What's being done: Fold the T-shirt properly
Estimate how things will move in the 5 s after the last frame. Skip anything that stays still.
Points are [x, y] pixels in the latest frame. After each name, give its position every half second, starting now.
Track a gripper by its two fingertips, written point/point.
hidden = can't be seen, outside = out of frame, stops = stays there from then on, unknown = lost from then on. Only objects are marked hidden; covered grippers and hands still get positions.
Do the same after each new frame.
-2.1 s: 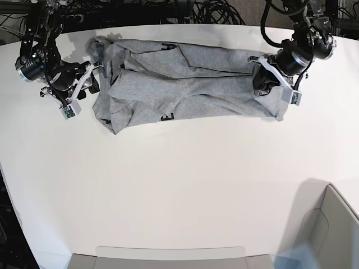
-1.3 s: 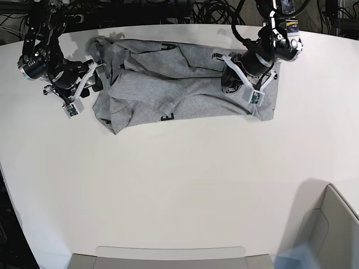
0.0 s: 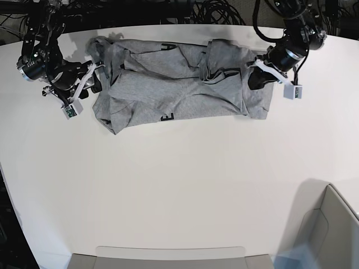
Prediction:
gray T-shirt: [176, 82] [176, 82] [176, 83] [176, 83] [176, 83] [177, 83] [182, 84] [185, 87] [157, 94] [134, 100] [148, 103]
robot's left gripper: [235, 88]/[235, 88] [216, 73]/[216, 73] [184, 115]/[184, 115] [192, 115]/[192, 114] [206, 95]/[205, 95] [204, 95]/[203, 95] [203, 91]/[203, 90] [203, 87]/[203, 87] [202, 88]/[202, 88] [210, 80]/[210, 80] [242, 79]/[242, 79]
robot's right gripper: [91, 92]/[80, 95] [91, 93]/[80, 96] [89, 95]/[77, 98] [74, 106]/[63, 107] [77, 81]/[69, 81] [102, 88]/[96, 87] [122, 85]/[115, 85] [142, 91]/[139, 91] [89, 110]/[87, 110] [64, 121]/[62, 121] [120, 120]/[118, 121]

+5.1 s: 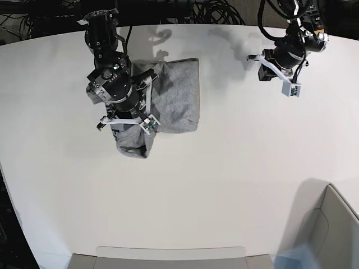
gray T-shirt: [150, 103] [159, 102] [159, 103] [162, 101] [162, 101] [162, 100] [162, 100] [163, 98] [166, 100] [166, 105] [165, 109]
robot's left gripper: [245, 79]/[245, 79] [251, 81]/[251, 81] [251, 81]/[251, 81] [250, 81]/[250, 81] [250, 81]/[250, 81] [250, 80]/[250, 80] [192, 78]/[192, 77] [163, 60]/[163, 60] [224, 106]/[224, 106] [173, 83]/[172, 83] [202, 124]/[202, 123]
robot's right gripper: [128, 118]/[126, 119] [155, 110]/[153, 112] [180, 108]/[170, 116] [109, 134]/[103, 136] [126, 92]/[126, 92] [162, 103]/[162, 103] [88, 119]/[88, 120] [91, 106]/[91, 106] [84, 102]/[84, 102] stops

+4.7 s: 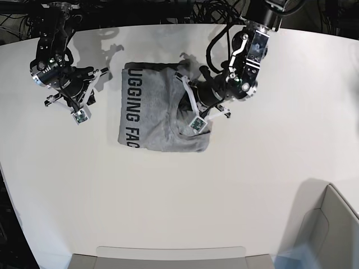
gray T-shirt: [165, 108] [165, 109] [165, 110] [168, 109] [173, 114] [178, 119] [176, 121] [221, 128] [268, 127] [277, 117] [277, 117]
robot's left gripper: [173, 96]/[173, 96] [191, 113]/[191, 113] [161, 59]/[161, 59] [163, 56]/[163, 56] [204, 117]/[203, 117] [207, 137]/[207, 137] [164, 108]/[164, 108] [226, 121]/[225, 121] [277, 116]/[277, 116] [273, 119]/[272, 119] [225, 116]/[225, 116]
robot's right gripper: [84, 102]/[83, 102] [87, 128]/[86, 128] [116, 160]/[116, 160] [121, 137]/[121, 137] [138, 102]/[138, 102] [97, 129]/[97, 129] [72, 110]/[72, 110] [69, 108]/[68, 108] [64, 106]/[64, 106] [65, 107]/[65, 107] [66, 101]/[66, 101]

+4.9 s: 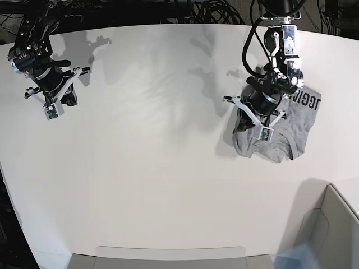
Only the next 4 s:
robot's left gripper: [227, 123]/[226, 123] [237, 127]/[237, 127] [244, 114]/[244, 114] [284, 36]/[283, 36] outside outside outside outside outside
robot's right gripper: [65, 103]/[65, 103] [67, 94]/[67, 94] [65, 74]/[65, 74] [72, 9]/[72, 9] outside outside outside outside outside

